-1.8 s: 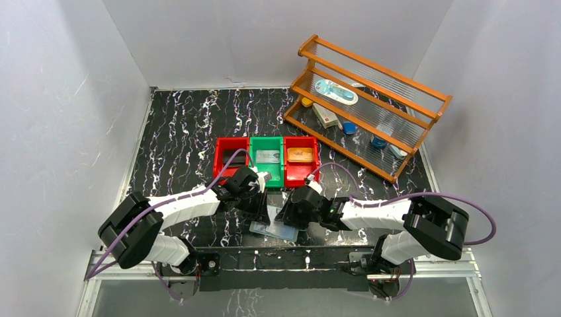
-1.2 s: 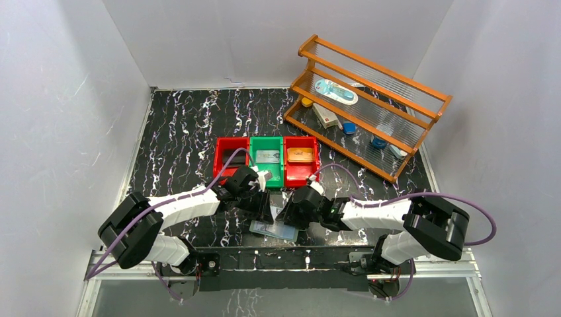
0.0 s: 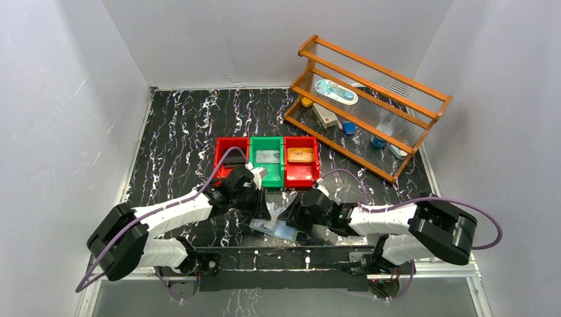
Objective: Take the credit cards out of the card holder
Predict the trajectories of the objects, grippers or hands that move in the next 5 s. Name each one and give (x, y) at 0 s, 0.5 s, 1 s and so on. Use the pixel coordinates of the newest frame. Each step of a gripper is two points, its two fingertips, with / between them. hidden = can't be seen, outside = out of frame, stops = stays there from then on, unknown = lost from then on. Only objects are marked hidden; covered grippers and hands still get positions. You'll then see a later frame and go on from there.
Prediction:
silver credit card with stripe: (273, 214) (262, 203) (260, 194) (270, 198) (273, 200) (273, 200) (273, 200) (273, 198) (271, 182) (272, 161) (267, 160)
left gripper: (267, 220)/(271, 218) (259, 207)/(261, 204) (256, 199)/(257, 196) (264, 204)/(265, 202) (266, 207)/(267, 204) (266, 208)/(267, 205) (265, 205)/(266, 202) (255, 196)/(258, 189) (230, 194)/(234, 177) (221, 191)/(224, 174) (218, 192)/(223, 174)
right gripper: (278, 218)/(288, 225) (283, 215)/(293, 221) (284, 211)/(294, 217) (281, 205)/(288, 210) (274, 206)/(275, 209) (272, 205)/(273, 208) (272, 206)/(274, 208) (273, 202)/(275, 205) (271, 185)/(273, 187) (271, 164)/(273, 167) (266, 162)/(268, 165)

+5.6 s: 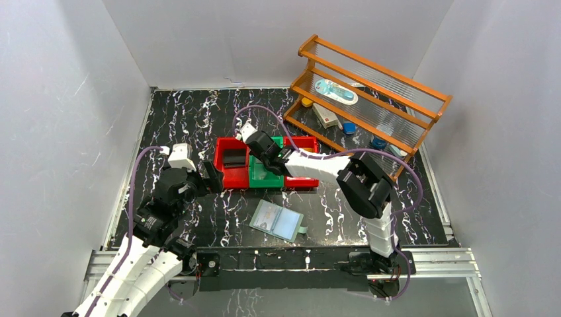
silver credit card with stripe: (262, 166) hidden hidden hidden hidden (270, 157) stops
left gripper: (216, 193)/(222, 174) (216, 193)/(222, 174) (216, 193)/(222, 174) (216, 193)/(222, 174) (218, 193)/(223, 175) (222, 193)/(226, 176) (232, 198)/(239, 186) (243, 202)/(253, 196) (260, 217)/(268, 217) (256, 220)/(265, 220) (257, 221)/(265, 221)
right gripper: (261, 164)/(264, 166) (264, 164)/(266, 166) (265, 164)/(267, 166) (262, 162)/(267, 166) (268, 179)/(275, 185) (268, 202)/(276, 207) (267, 212)/(274, 216) (269, 217)/(275, 221) stops

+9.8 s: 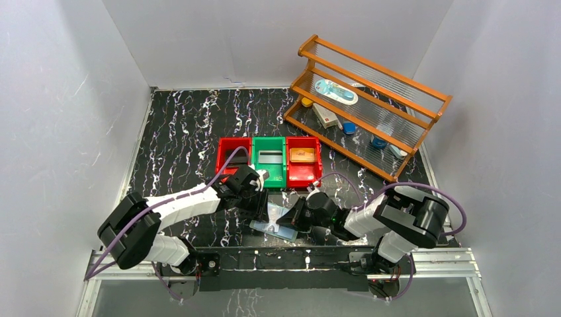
silver printed credit card: (274, 219) (276, 220) (277, 220) (277, 220) (277, 220) (278, 220) (280, 220) (285, 219) (289, 218) (294, 217) (295, 213)
left gripper: (262, 222)/(269, 222) (265, 218)/(272, 218) (267, 220)/(274, 220) (265, 223)/(272, 223) (265, 223)/(272, 223) (265, 223)/(272, 223) (265, 223)/(272, 223) (261, 216)/(268, 212) (257, 210)/(264, 201) (249, 202)/(257, 191) (221, 190)/(230, 185)
right gripper: (276, 222)/(279, 224) (277, 222)/(280, 225) (279, 222)/(281, 225) (279, 221)/(282, 224) (277, 220)/(280, 223) (279, 221)/(281, 224) (281, 222)/(282, 224) (285, 220)/(287, 222) (289, 218)/(291, 221) (293, 216)/(295, 219) (294, 212)/(296, 215)

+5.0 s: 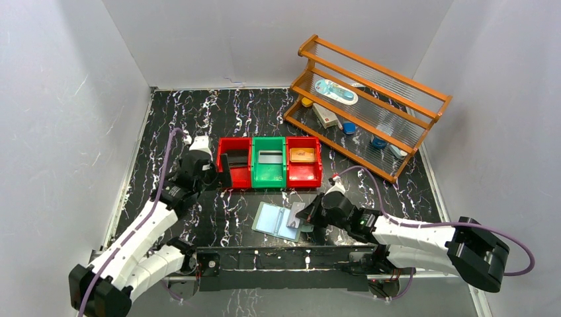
silver printed credit card: (296, 215) (287, 189) hidden hidden hidden hidden hidden hidden hidden (273, 156) (273, 156)
left gripper: (222, 190)/(231, 186) (215, 187)/(225, 184) (211, 187)/(221, 184) stops
right gripper: (295, 215)/(297, 217) (286, 189)/(288, 192) (267, 172)/(270, 174) (259, 166)/(262, 168) (261, 169)/(263, 172) (262, 168)/(265, 171) (263, 165)/(267, 168) (259, 168)/(264, 175) (255, 176)/(259, 188) (244, 194)/(251, 207) (241, 207)/(251, 216)

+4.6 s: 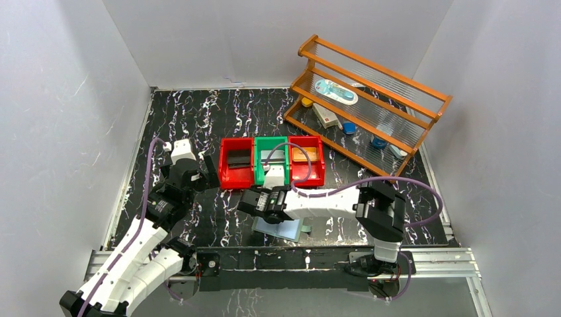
left gripper: (209, 187)/(219, 184) (209, 187)/(219, 184) (209, 187)/(219, 184) (209, 187)/(219, 184) (225, 195)/(233, 191) (248, 206)/(252, 202) (271, 217)/(271, 213) (275, 222)/(275, 218) (278, 225)/(278, 220) (282, 223)/(282, 218) (292, 223)/(293, 220)
right gripper: (238, 205)/(248, 215) (242, 208)/(252, 217) (239, 208)/(251, 218) (248, 207)/(259, 218) (257, 208)/(267, 218) (265, 210)/(274, 218) (272, 212)/(281, 218) (272, 212)/(281, 218) (272, 211)/(282, 218) (273, 204)/(286, 218) (290, 199)/(306, 217)

